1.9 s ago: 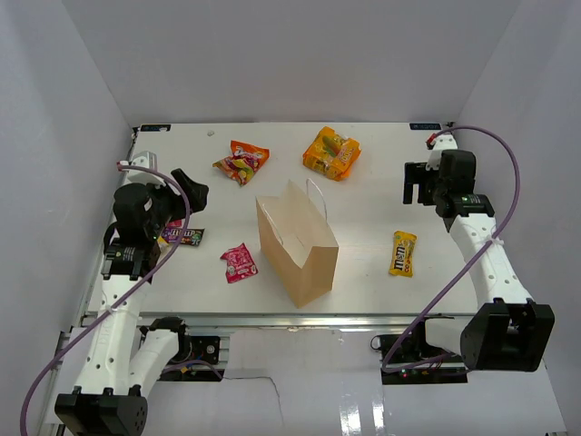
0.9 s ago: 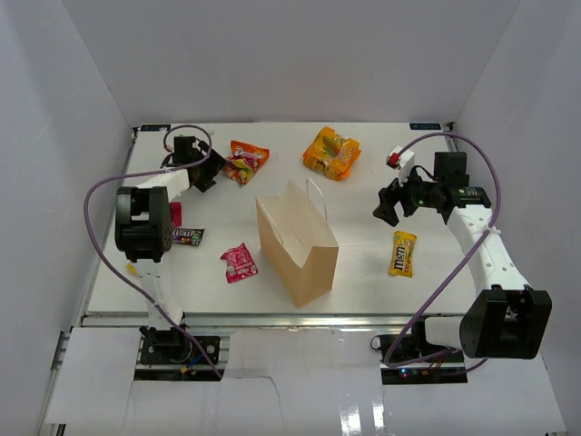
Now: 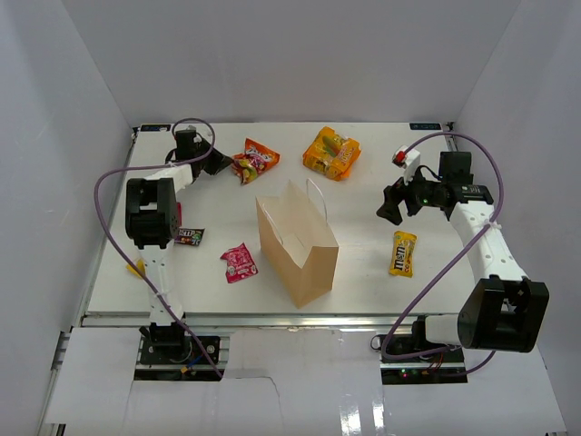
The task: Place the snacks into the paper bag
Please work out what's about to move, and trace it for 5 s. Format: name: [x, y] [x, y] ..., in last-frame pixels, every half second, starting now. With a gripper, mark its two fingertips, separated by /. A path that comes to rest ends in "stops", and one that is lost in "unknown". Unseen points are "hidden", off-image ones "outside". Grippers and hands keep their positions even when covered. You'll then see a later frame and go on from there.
red-orange Fox's candy bag: [254, 161] [213, 148] [224, 146] [236, 144] [261, 170] [280, 223] [287, 266] stops
orange mango candy bag: [331, 154] [331, 154] [331, 154] [331, 154] [331, 154] [331, 154] [331, 154] [331, 153] [333, 150] [359, 139] [354, 120]
yellow candy packet: [145, 268] [152, 255] [152, 255] [152, 255] [152, 255] [152, 255] [152, 255] [152, 255] hidden hidden hidden
robot's left gripper: [231, 160]/[231, 160] [205, 137]/[205, 137] [191, 115]/[191, 115] [211, 133]/[211, 133] [245, 158]/[245, 158] [263, 169]/[265, 173] [257, 145]/[268, 156] [204, 176]/[227, 178] [204, 197]/[226, 192] [204, 212]/[225, 203] [198, 221]/[219, 210]
robot's right gripper: [377, 212]/[395, 194] [378, 211]/[396, 193] [378, 209]/[396, 190] [378, 209]/[396, 190] [380, 209]/[398, 190] [380, 206]/[399, 188] [356, 163]/[379, 165] [343, 154]/[362, 164] [347, 154]/[347, 154] [363, 131]/[363, 131] [364, 105]/[364, 105]

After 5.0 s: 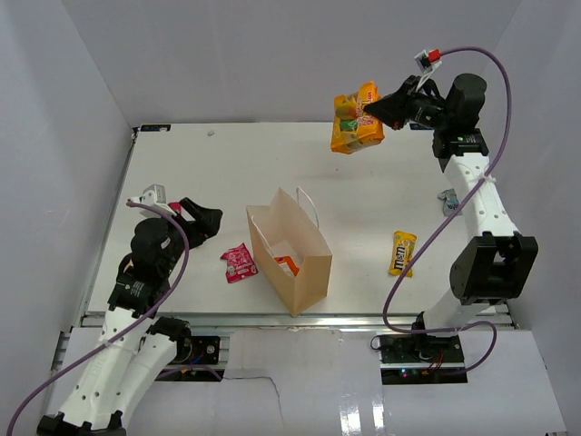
orange mango candy bag: [357, 119] [329, 130] [305, 156] [299, 186] [289, 230] [284, 243] stops
purple-brown M&M's packet: hidden hidden hidden hidden hidden [182, 236] [183, 233] [191, 228] [198, 200] [210, 175] [245, 176]
yellow candy packet: hidden hidden hidden hidden hidden hidden [153, 252] [157, 250] [190, 221] [202, 228] [204, 231]
robot's left gripper: [198, 220]/[220, 210] [196, 226]/[216, 214] [195, 229]/[214, 217] [195, 232]/[214, 219] [191, 245]/[206, 221] [188, 247]/[199, 219] [177, 247]/[185, 222] [187, 230]/[190, 225] [195, 201]/[195, 200] [205, 174]/[205, 174] [247, 181]/[247, 181]
robot's right gripper: [364, 106]/[365, 105] [347, 111]/[347, 110] [318, 140]/[318, 139] [300, 183]/[300, 183] [293, 204]/[295, 193] [299, 199]/[307, 159] [351, 183]/[372, 156] [369, 194]/[390, 173] [376, 192]/[398, 175] [376, 195]/[398, 180] [377, 197]/[398, 181]

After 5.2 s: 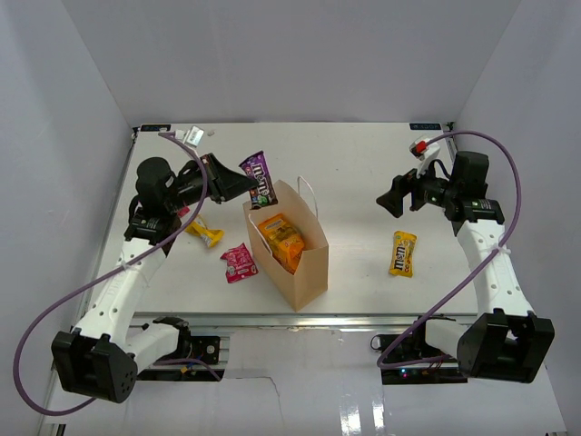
purple-brown M&M's packet: [259, 180] [290, 229] [290, 230] [290, 230] [290, 230] [290, 230] [290, 230] [290, 230] [290, 229] [295, 228] [296, 228]
yellow M&M's packet: [402, 253] [402, 253] [402, 253] [402, 249] [400, 231] [368, 200] [324, 181] [296, 206] [278, 234] stops
robot's left gripper: [257, 181]/[257, 181] [260, 183]/[264, 185] [212, 196]/[234, 193] [207, 234]/[228, 222] [211, 244]/[229, 229] [213, 261]/[227, 240] [214, 267]/[227, 244] [221, 275]/[234, 252] [226, 271]/[240, 249] [231, 260]/[240, 251] [230, 257]/[232, 255]
robot's right gripper: [377, 199]/[399, 183] [385, 212]/[409, 202] [401, 239]/[424, 240] [397, 256]/[408, 258] [401, 235]/[404, 235] [369, 192]/[371, 190] [321, 181]/[321, 176] [294, 211]/[294, 206] [293, 215]/[297, 187] [329, 174]/[341, 149] [363, 161]/[379, 142]

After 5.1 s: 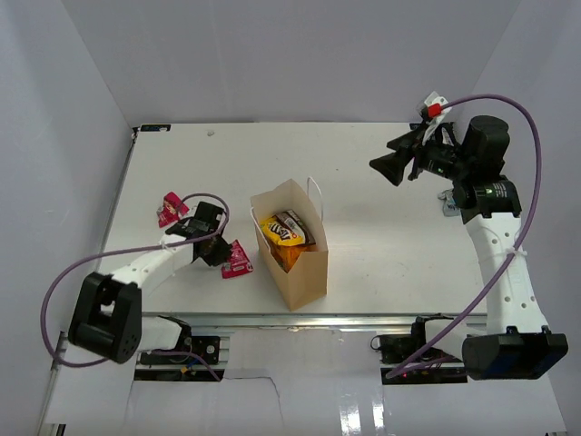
pink snack packet: [234, 260] [216, 192] [244, 156] [275, 180] [281, 220] stops
silver-blue snack packet: [450, 203] [450, 203] [450, 203] [450, 203] [450, 202] [449, 200] [448, 196] [430, 198] [382, 166] [329, 160] [287, 183]
robot's left gripper: [226, 257]/[228, 255] [206, 192]/[208, 191] [249, 154]/[250, 154] [267, 172]/[271, 172] [251, 172]/[269, 173] [208, 185]/[235, 179] [200, 211]/[226, 202] [199, 223]/[224, 212] [198, 239]/[220, 221] [201, 251]/[221, 229] [200, 254]/[217, 229]
robot's right gripper: [370, 161]/[386, 144] [387, 185]/[405, 178] [388, 194]/[407, 188] [401, 195]/[422, 192] [431, 192]/[461, 196] [445, 194]/[472, 188] [446, 198]/[451, 197] [417, 194]/[420, 193] [374, 152]/[375, 151] [315, 148]/[314, 146] [273, 189]/[273, 186]

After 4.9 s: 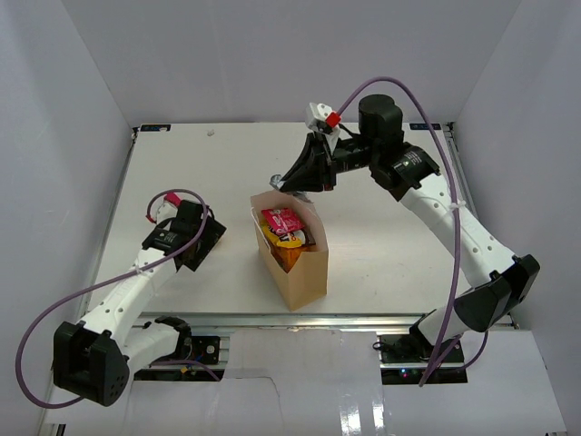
silver-blue snack packet: [290, 188] [279, 171] [275, 184] [275, 219] [274, 217] [274, 216] [274, 216] [274, 218] stops
yellow candy packet: [204, 231] [204, 231] [204, 231] [204, 231] [204, 230] [208, 189] [237, 159] [267, 183] [283, 200] stops
robot's left gripper: [201, 256]/[220, 232] [197, 253]/[213, 228] [196, 253]/[211, 227] [195, 251]/[209, 229] [205, 238]/[208, 233] [208, 196]/[212, 193] [240, 156]/[242, 156] [276, 176]/[279, 177] [261, 169]/[274, 171] [172, 200]/[189, 176] [158, 217]/[177, 199]
robot's right gripper: [279, 185]/[278, 183] [266, 185]/[266, 182] [264, 183]/[264, 181] [269, 200]/[274, 169] [327, 149]/[338, 117] [358, 188]/[372, 169] [358, 210]/[372, 194] stops

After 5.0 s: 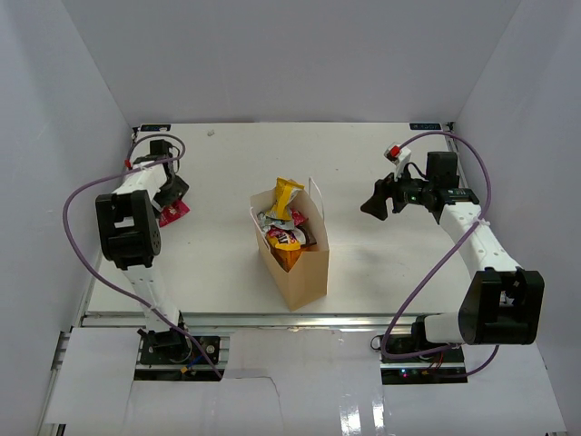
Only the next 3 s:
pink snack packet: [172, 211] [170, 210] [209, 185] [255, 164] [274, 181] [272, 223] [273, 228]
robot's left gripper: [158, 217]/[177, 199] [168, 211]/[173, 207] [209, 178]/[213, 176] [258, 160]/[261, 160] [279, 179]/[282, 181] [279, 176]/[286, 182] [233, 153]/[259, 158]
robot's right gripper: [361, 207]/[376, 193] [362, 207]/[377, 193] [361, 207]/[376, 194] [360, 208]/[375, 195] [360, 210]/[374, 197] [361, 209]/[376, 196] [378, 188]/[402, 176]

